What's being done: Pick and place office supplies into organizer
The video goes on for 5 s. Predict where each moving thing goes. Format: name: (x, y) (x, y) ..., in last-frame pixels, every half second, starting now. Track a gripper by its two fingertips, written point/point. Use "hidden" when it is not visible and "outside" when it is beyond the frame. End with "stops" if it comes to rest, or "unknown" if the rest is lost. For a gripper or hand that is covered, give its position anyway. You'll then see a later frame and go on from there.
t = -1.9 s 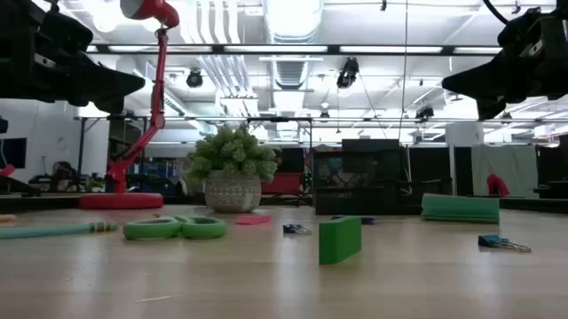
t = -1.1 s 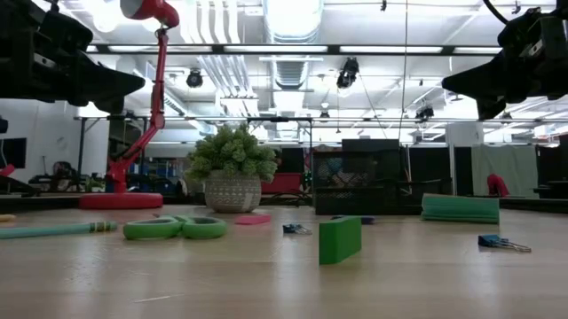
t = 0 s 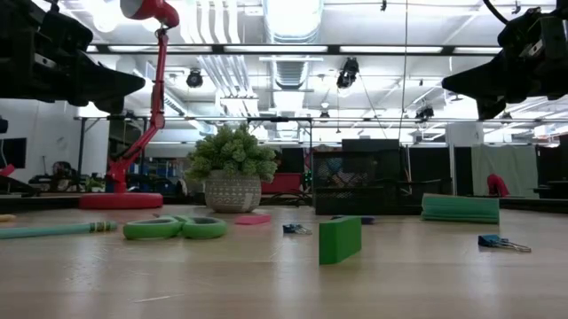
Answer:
robot's left gripper: (139, 89)/(139, 89) (139, 89)/(139, 89) (139, 89)/(139, 89) (140, 84)/(140, 84) (148, 65)/(147, 65) (159, 64)/(158, 58) (162, 55)/(157, 48) (160, 54)/(153, 47) (155, 44)/(148, 36) stops
robot's right gripper: (442, 86)/(442, 86) (442, 86)/(442, 86) (442, 84)/(442, 84) (441, 76)/(441, 76) (433, 68)/(431, 74) (400, 65)/(399, 71) (412, 91)/(412, 97) (460, 158)/(463, 154) (443, 184)/(451, 176) (443, 195)/(448, 185) (440, 199)/(445, 188)

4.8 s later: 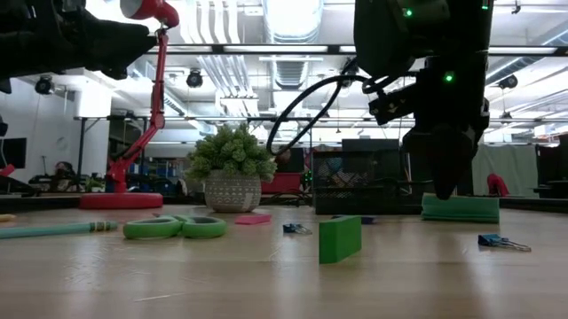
green sticky note pad: (461, 209) (463, 209) (465, 209) (469, 210) (454, 192) (426, 164) (409, 152) (408, 162) (408, 171) (411, 182) (411, 190)
robot's right gripper: (441, 197)/(447, 186) (445, 209)/(449, 198) (454, 216)/(458, 206) (460, 213)/(460, 213) (446, 187)/(446, 187) (413, 149)/(413, 149) (408, 148)/(408, 148) (397, 158)/(397, 158) (401, 170)/(401, 170) (403, 176)/(403, 175) (401, 176)/(397, 168)

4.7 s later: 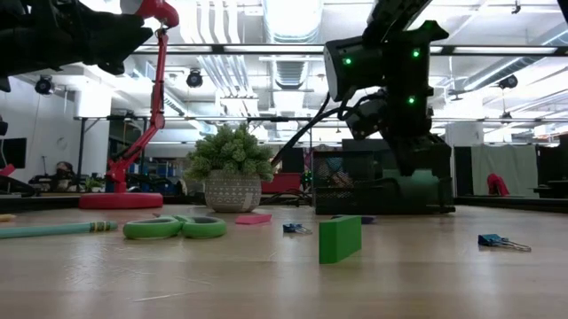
green sticky note pad: (412, 187) (411, 193) (410, 198) stops
robot's right gripper: (403, 177)/(401, 174) (399, 173)/(395, 164) (379, 145)/(383, 141) (343, 140)/(347, 141) (349, 183)/(356, 180) (356, 216)/(361, 210) (357, 226)/(362, 220) (358, 223)/(360, 221) (356, 218)/(356, 217) (347, 198)/(348, 198) (353, 205)/(360, 202)

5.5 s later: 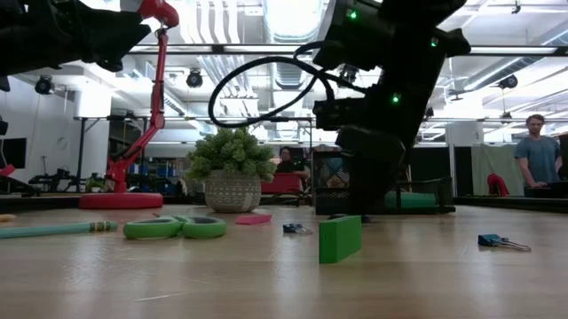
dark blue pen cap: (351, 219) (351, 219) (351, 219) (354, 217) (353, 196) (344, 175) (345, 173) hidden hidden hidden hidden
robot's right gripper: (352, 233)/(362, 223) (361, 235)/(366, 232) (364, 233)/(365, 232) (363, 215)/(364, 214) (357, 199)/(358, 199) (341, 166)/(342, 166) (351, 173)/(351, 172) (351, 173)/(352, 172) (332, 152)/(336, 154) (327, 43)/(314, 63) (337, 99)/(306, 104)

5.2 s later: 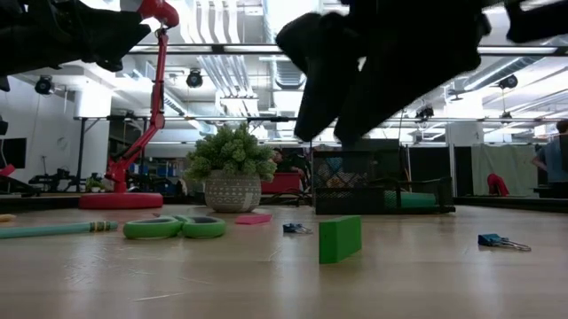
green eraser: (340, 239) (340, 239) (340, 239) (334, 230) (326, 211) (329, 169) (329, 165) (342, 179) (342, 180) (342, 186) (342, 195)
robot's right gripper: (337, 139)/(305, 137) (359, 200)/(323, 191) (359, 232)/(331, 222) (347, 244)/(341, 241) (318, 192)/(317, 191) (330, 166)/(329, 166) (330, 162)/(330, 162) (343, 178)/(343, 178) (343, 179)/(342, 176) stops

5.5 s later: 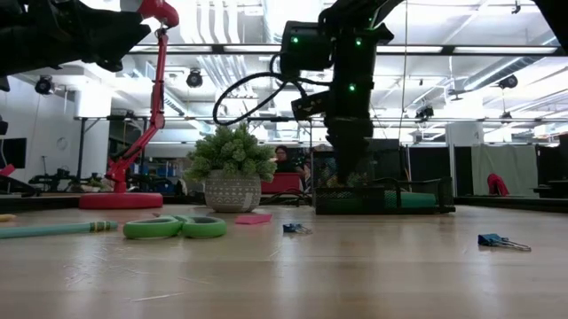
blue binder clip: (296, 229) (296, 229) (296, 229) (296, 229) (296, 229) (296, 229) (296, 229) (296, 229) (297, 228) (302, 223) (305, 220)
robot's right gripper: (340, 182)/(340, 174) (312, 152)/(316, 151) (285, 119)/(300, 131) (274, 177)/(298, 182) (274, 216)/(302, 215) (277, 232)/(302, 227) (275, 241)/(299, 234) (282, 242)/(304, 234) (291, 240)/(301, 236) (293, 235)/(297, 233) (307, 210)/(310, 209)

